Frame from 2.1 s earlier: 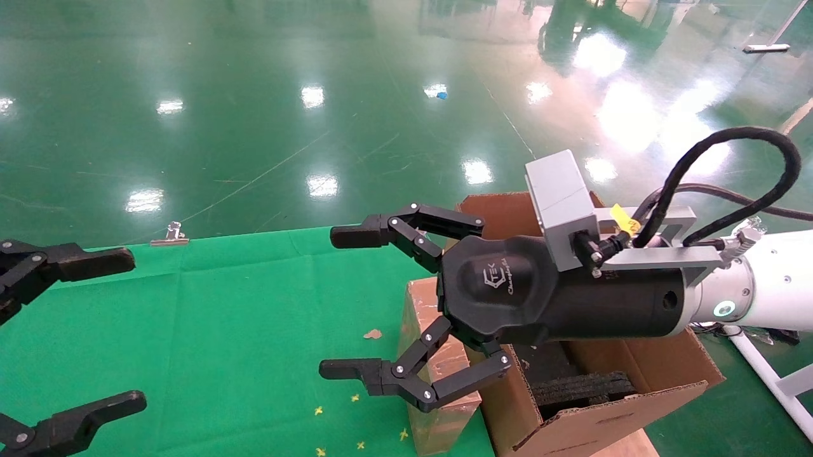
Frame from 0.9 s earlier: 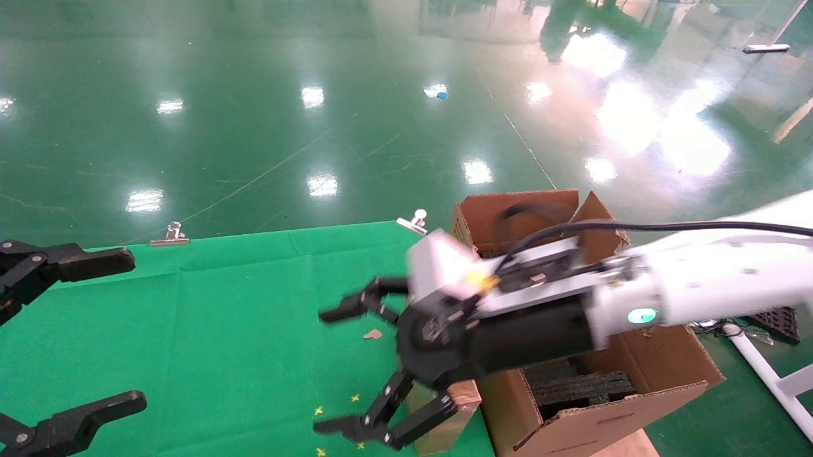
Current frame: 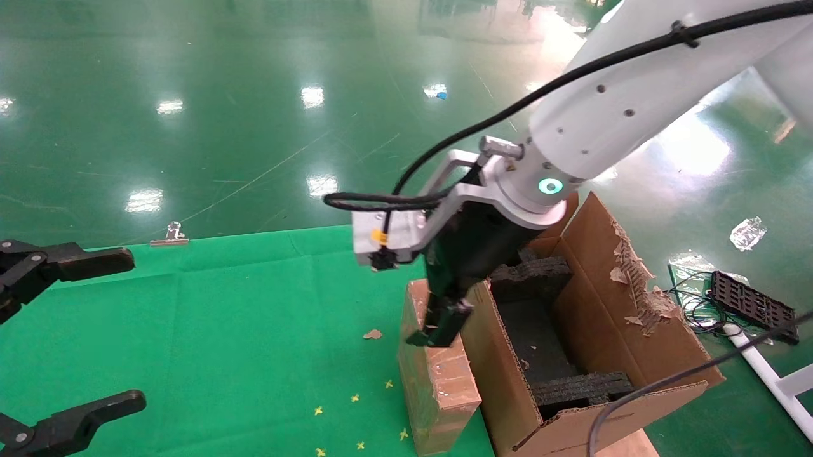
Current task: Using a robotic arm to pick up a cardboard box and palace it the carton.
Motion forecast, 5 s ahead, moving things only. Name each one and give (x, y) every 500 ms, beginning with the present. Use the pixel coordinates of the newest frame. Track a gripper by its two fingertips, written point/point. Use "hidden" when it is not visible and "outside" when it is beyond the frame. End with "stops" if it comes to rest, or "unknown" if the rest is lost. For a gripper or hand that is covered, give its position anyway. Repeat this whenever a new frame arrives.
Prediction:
small taped cardboard box: (437, 366) (437, 366) (437, 366) (437, 366) (438, 365) (442, 364) (440, 364) (434, 222) (594, 140) (622, 261) (618, 295)
robot's left gripper: outside/(29, 321) outside/(29, 321) outside/(29, 321) outside/(29, 321) outside/(29, 321) outside/(33, 323) (55, 433)/(50, 335) (69, 398)/(66, 358) (71, 381)/(70, 372) (71, 380)/(70, 373) (70, 393)/(68, 362)
robot's right gripper: (410, 352)/(400, 290) (449, 371)/(436, 311) (445, 360)/(451, 304) (417, 346)/(455, 317) (418, 359)/(457, 331) (425, 373)/(458, 348) (434, 369)/(453, 354) (448, 244)/(456, 238) (571, 168)/(581, 165) (617, 253)/(627, 251) (621, 298)/(631, 296)

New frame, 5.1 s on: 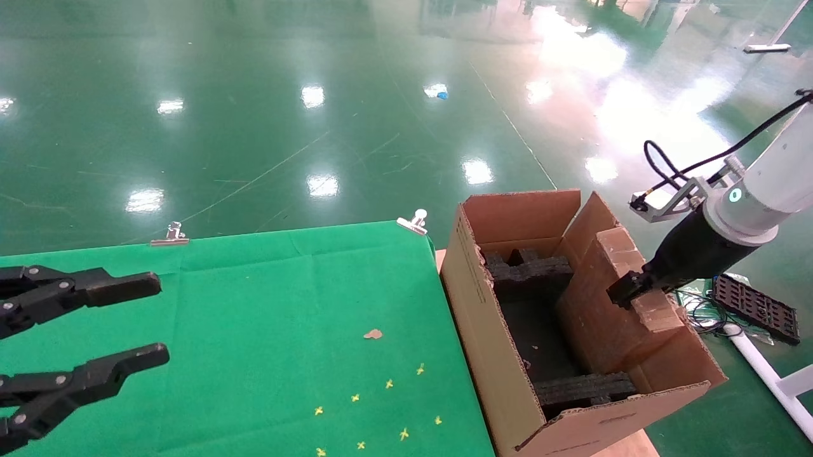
small taped cardboard box: (617, 302) (607, 310) (597, 319) (587, 324) (574, 331) stops
robot's left gripper: (69, 398)/(66, 358) (55, 435)/(49, 335) outside/(33, 323) outside/(29, 321) stops
robot's right gripper: (622, 304)/(631, 302) (613, 324)/(621, 322) (599, 325)/(606, 323) (598, 326)/(608, 324) (590, 314)/(614, 307) (577, 213)/(614, 200) (573, 147)/(614, 129) (467, 202)/(497, 181) (383, 251)/(406, 220) (340, 288)/(356, 237) (335, 350)/(342, 258)

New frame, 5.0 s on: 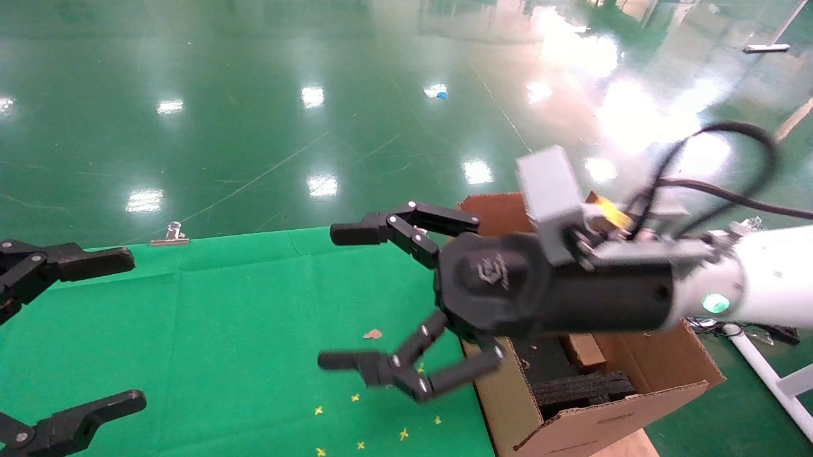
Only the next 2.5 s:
robot's right gripper: (335, 350)/(342, 258) (341, 381)/(343, 272) (339, 373)/(343, 268) stops

